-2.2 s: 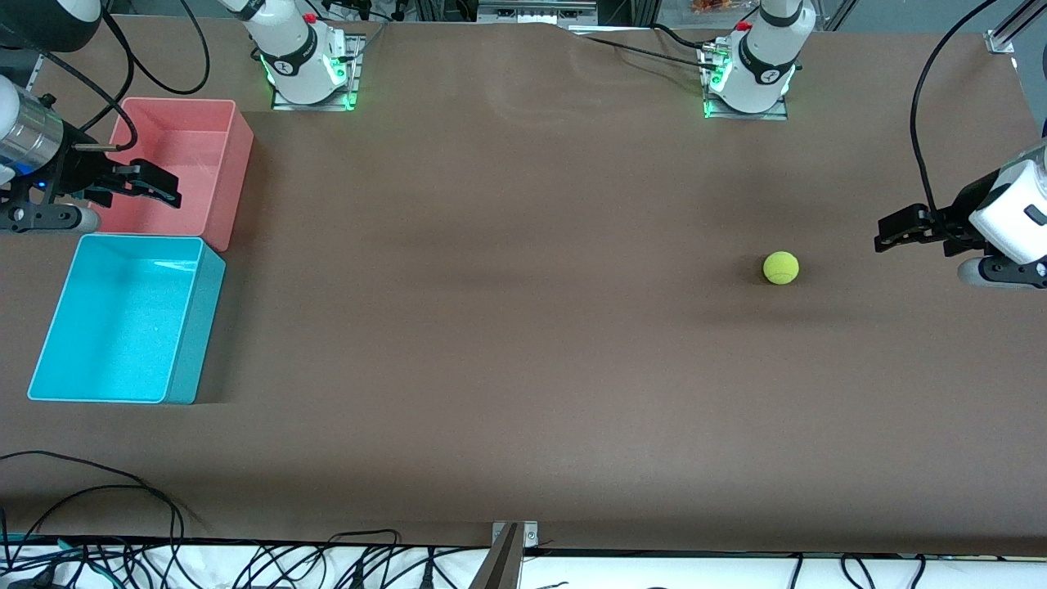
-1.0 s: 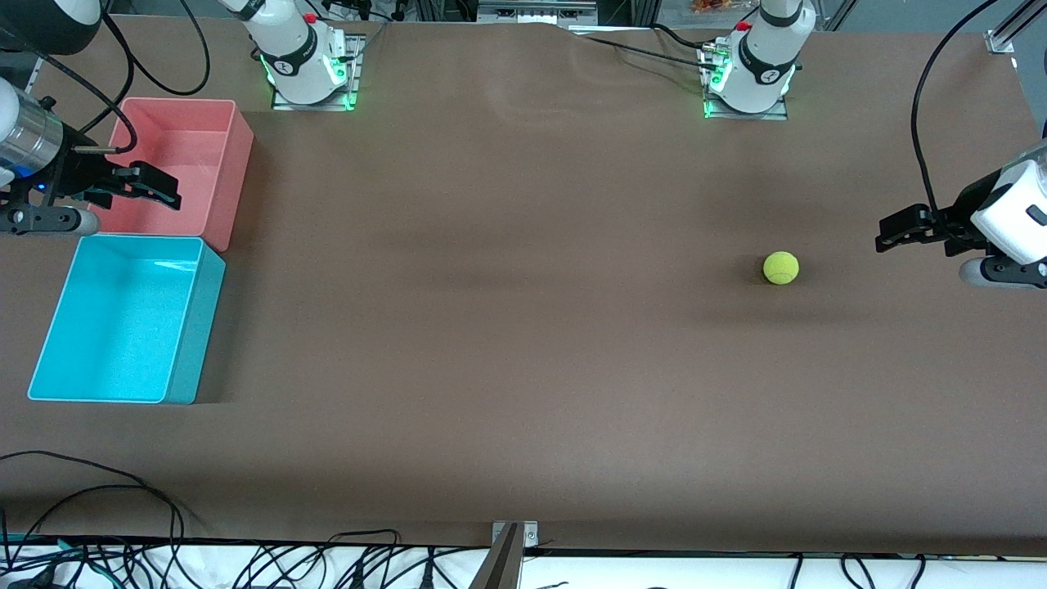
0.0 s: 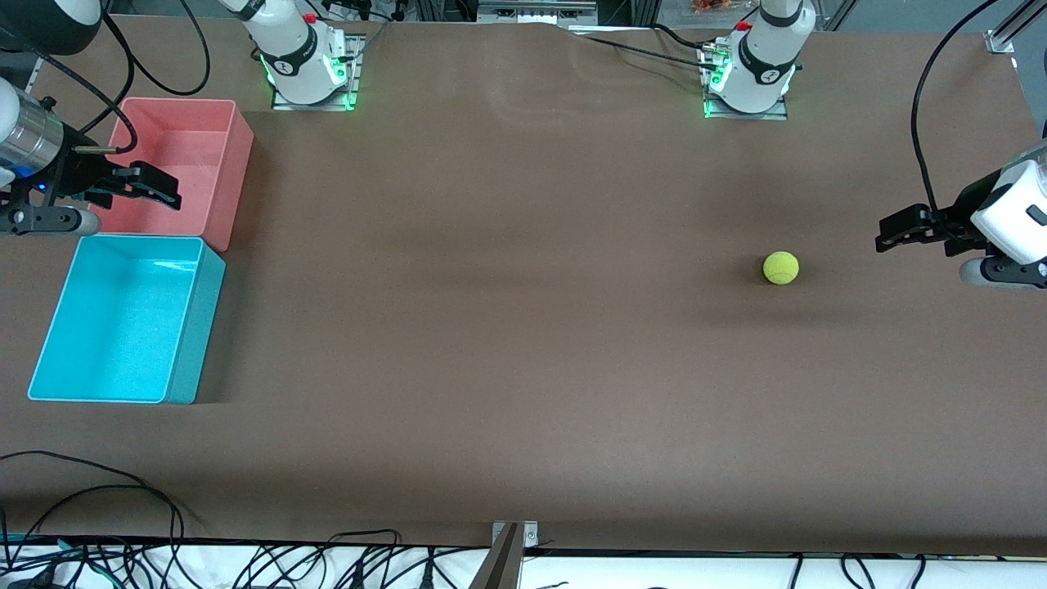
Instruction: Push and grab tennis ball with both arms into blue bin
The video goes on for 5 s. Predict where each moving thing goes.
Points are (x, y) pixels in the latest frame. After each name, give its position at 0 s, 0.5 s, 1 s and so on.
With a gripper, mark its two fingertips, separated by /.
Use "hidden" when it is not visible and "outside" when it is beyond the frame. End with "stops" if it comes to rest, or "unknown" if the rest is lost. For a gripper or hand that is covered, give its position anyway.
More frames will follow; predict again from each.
robot's left gripper: (881, 245)/(944, 249) (881, 245)/(944, 249) (881, 245)/(944, 249) (881, 245)/(944, 249) (881, 245)/(944, 249) (881, 245)/(944, 249) (881, 245)/(944, 249) (881, 245)/(944, 249) (880, 245)/(944, 249) (890, 250)/(922, 249) (910, 249)/(910, 249)

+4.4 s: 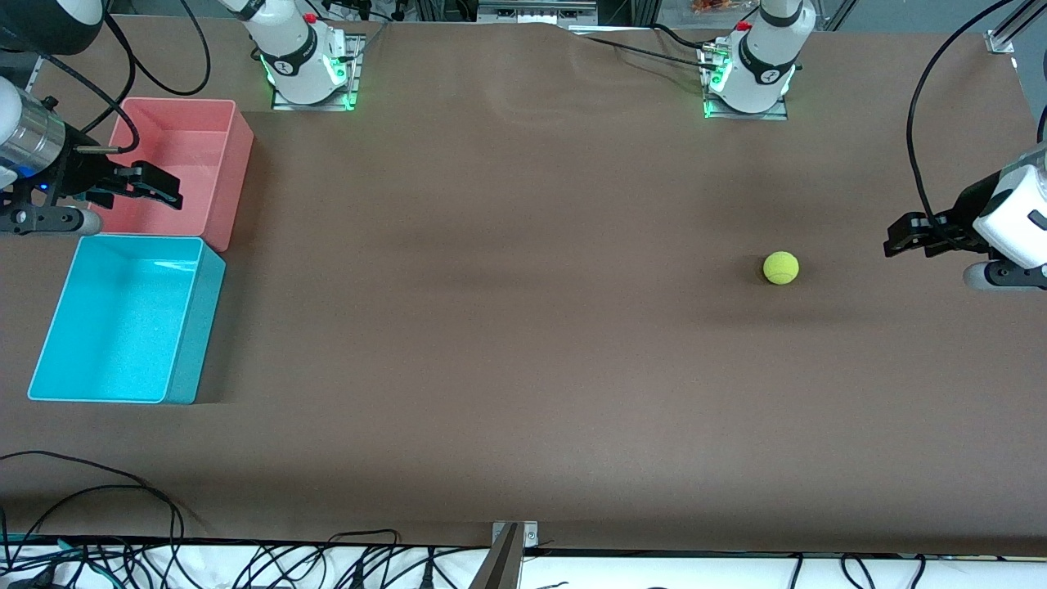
yellow-green tennis ball: (780, 267) (780, 267) (780, 267) (780, 267) (780, 267) (780, 267) (780, 267) (780, 267) (780, 267) (718, 263) (638, 259)
robot's left gripper: (888, 249)/(926, 249) (909, 250)/(909, 250) (916, 250)/(916, 250) (892, 271)/(892, 270) (860, 280)/(859, 279) (832, 269)/(832, 269) (815, 276)/(815, 276) (814, 276)/(814, 276) (855, 267)/(855, 267) (808, 270)/(808, 270) (754, 262)/(754, 262)

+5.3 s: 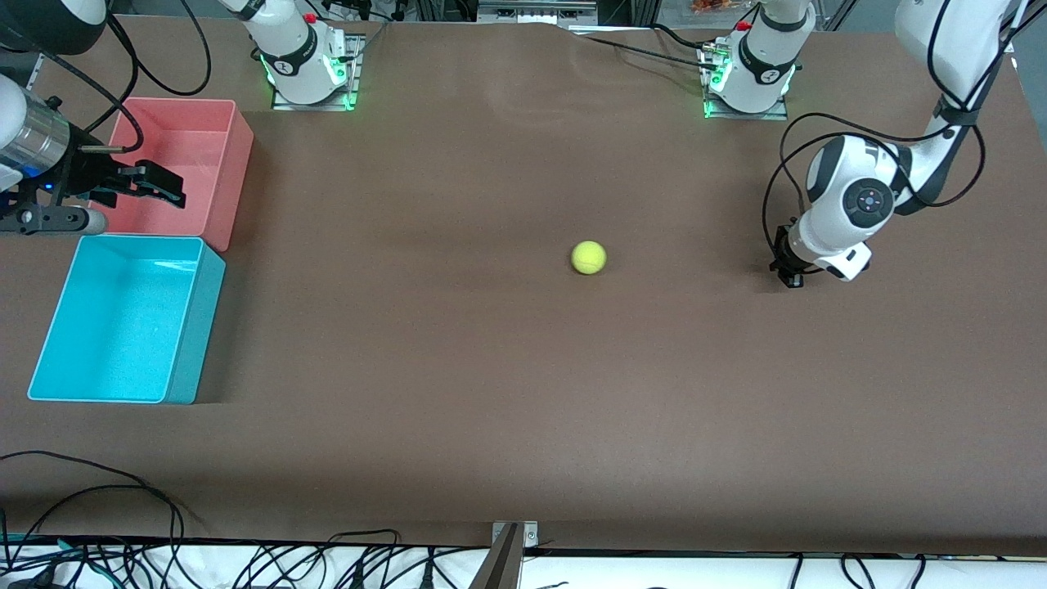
yellow-green tennis ball: (589, 257) (489, 250) (402, 244) (347, 241) (306, 240) (265, 239) (259, 240) (257, 242) (257, 242) (257, 243) (236, 247)
robot's left gripper: (773, 268)/(773, 268) (825, 294)/(824, 284) (863, 315)/(870, 271) (892, 321)/(921, 277) (919, 305)/(968, 274) (909, 277)/(975, 268) (911, 274)/(978, 268) stops
robot's right gripper: (118, 202)/(180, 202) (152, 190)/(211, 188) (208, 206)/(259, 203) (246, 212)/(292, 208) (266, 222)/(308, 215) (251, 238)/(293, 227) (244, 240)/(286, 227) (240, 245)/(281, 231) (237, 242)/(276, 225) (238, 243)/(268, 229) (222, 242)/(252, 231)

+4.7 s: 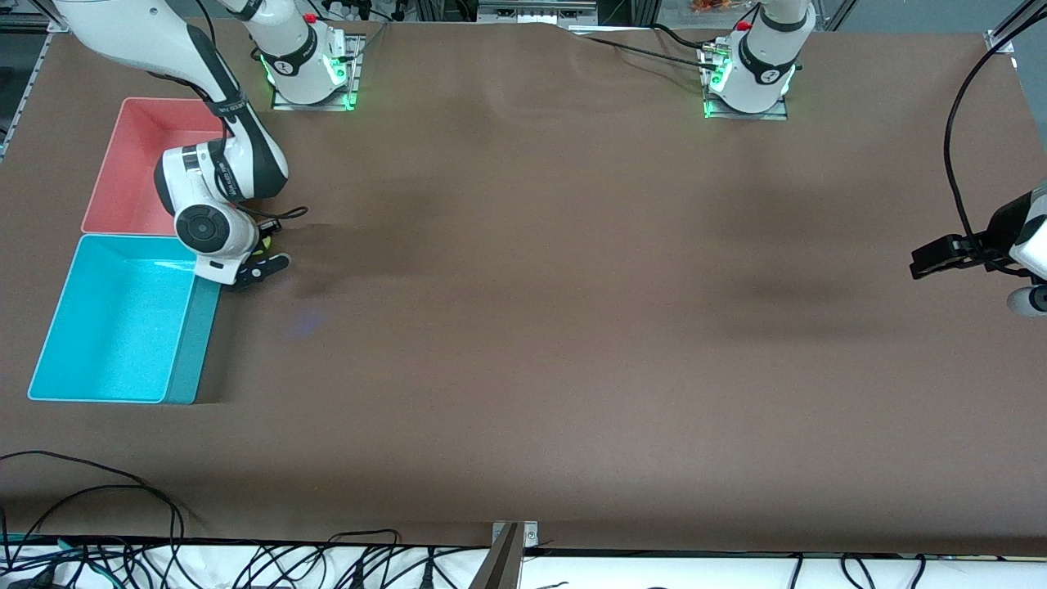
yellow-green tennis ball: (257, 244) (222, 249) (187, 254) (160, 260) (166, 266) (173, 271) stops
robot's left gripper: (916, 271)/(983, 264) (917, 271)/(984, 264) (917, 271)/(984, 264) (918, 271)/(985, 264) (890, 268)/(949, 264) (893, 268)/(953, 264) (904, 256)/(968, 252) (895, 242)/(961, 237) (883, 224)/(948, 219) stops
robot's right gripper: (238, 245)/(265, 233) (211, 243)/(243, 233) (166, 250)/(200, 240) (138, 264)/(172, 257) (151, 269)/(181, 263) (153, 273)/(192, 266) (138, 275)/(181, 268) (88, 256)/(137, 248) (77, 243)/(133, 238) (74, 242)/(135, 238) (95, 208)/(153, 219)

